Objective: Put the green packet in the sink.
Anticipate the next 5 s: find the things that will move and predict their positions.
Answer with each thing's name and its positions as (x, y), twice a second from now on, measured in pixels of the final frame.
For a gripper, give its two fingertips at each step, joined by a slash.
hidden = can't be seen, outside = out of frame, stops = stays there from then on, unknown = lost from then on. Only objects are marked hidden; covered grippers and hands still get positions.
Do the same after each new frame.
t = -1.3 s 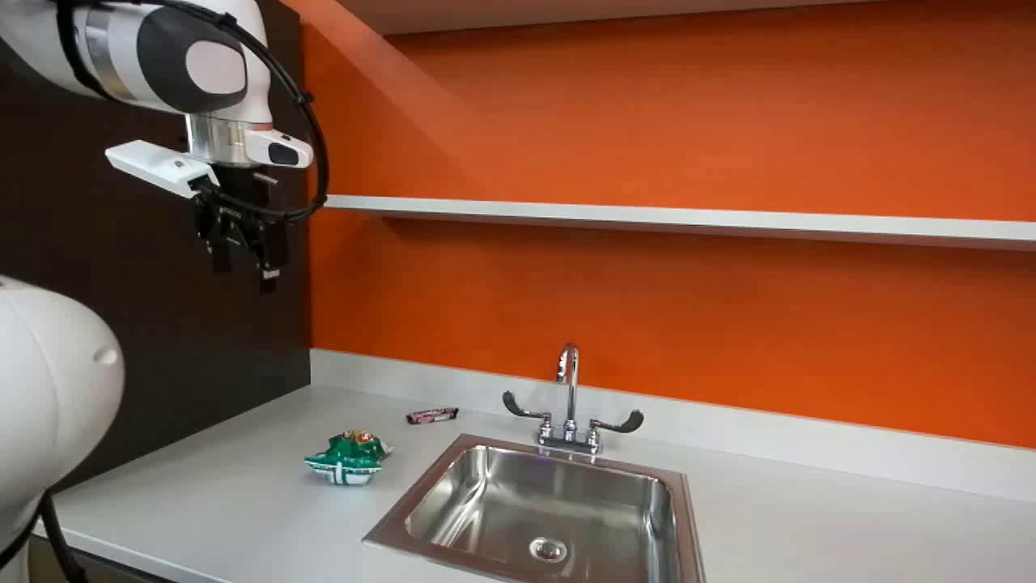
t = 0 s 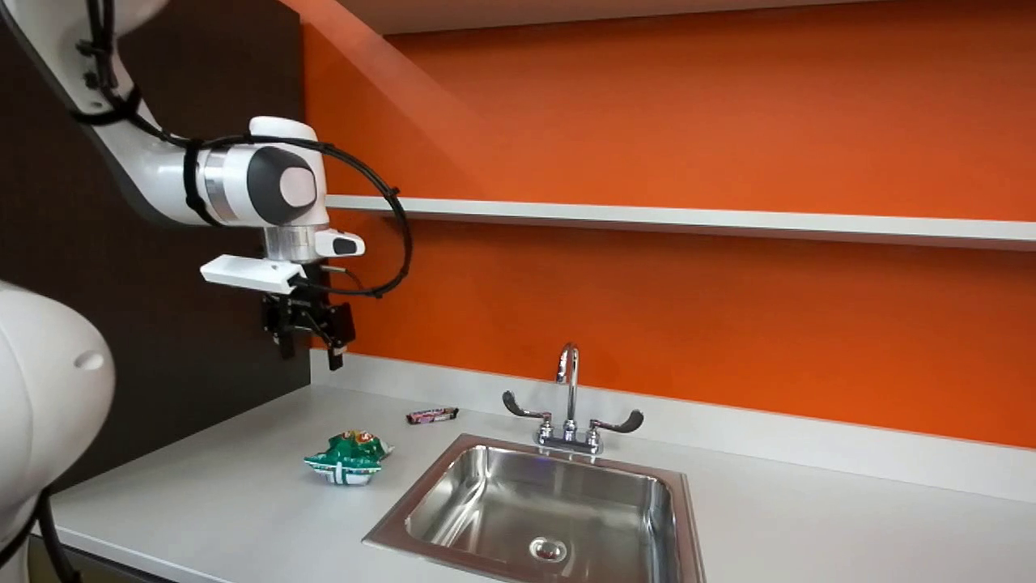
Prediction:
green chip packet: (348, 458) (348, 458) (348, 458) (348, 458) (348, 458) (349, 458) (360, 458) (366, 452) (371, 423) (394, 403) (445, 403)
gripper: (337, 365)/(290, 357) (365, 401)/(318, 396) (373, 422)/(327, 417) (370, 439)/(325, 434) (375, 447)/(330, 442) (378, 448)/(343, 444) (370, 448)/(361, 447) (370, 442)/(369, 442) (376, 412)/(376, 412) (396, 392)/(395, 392) (448, 393)/(448, 392)

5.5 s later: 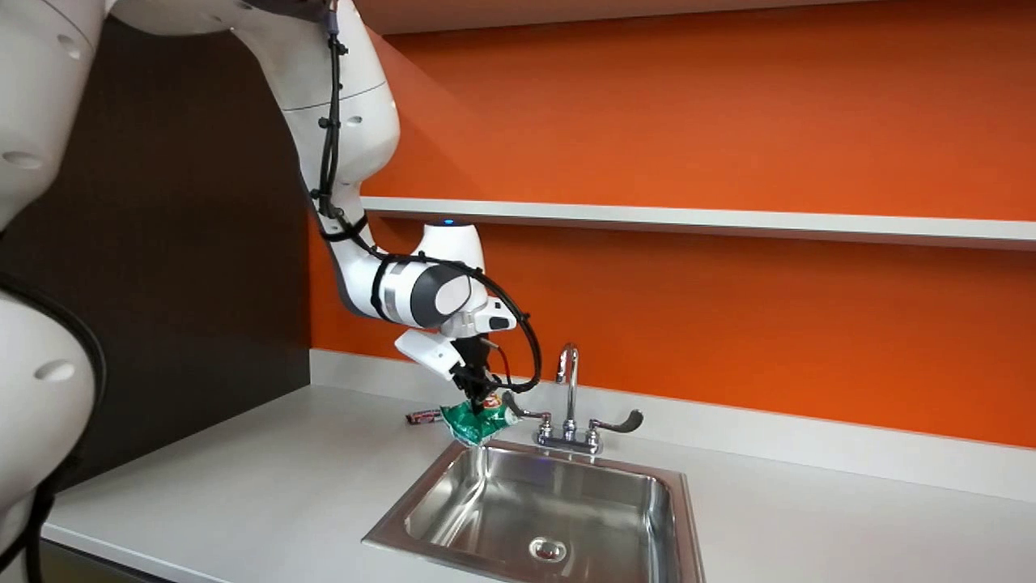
green chip packet: (476, 421) (496, 457) (507, 491) (506, 511) (504, 530) (504, 549) stops
gripper: (479, 411)/(478, 411) (495, 447)/(494, 447) (504, 479)/(503, 479) (501, 514)/(501, 513) (502, 536)/(502, 536) (508, 546)/(501, 539) (516, 539)/(491, 516) (493, 506)/(458, 480) (436, 487)/(397, 465) (404, 461)/(360, 445) (381, 423)/(336, 412)

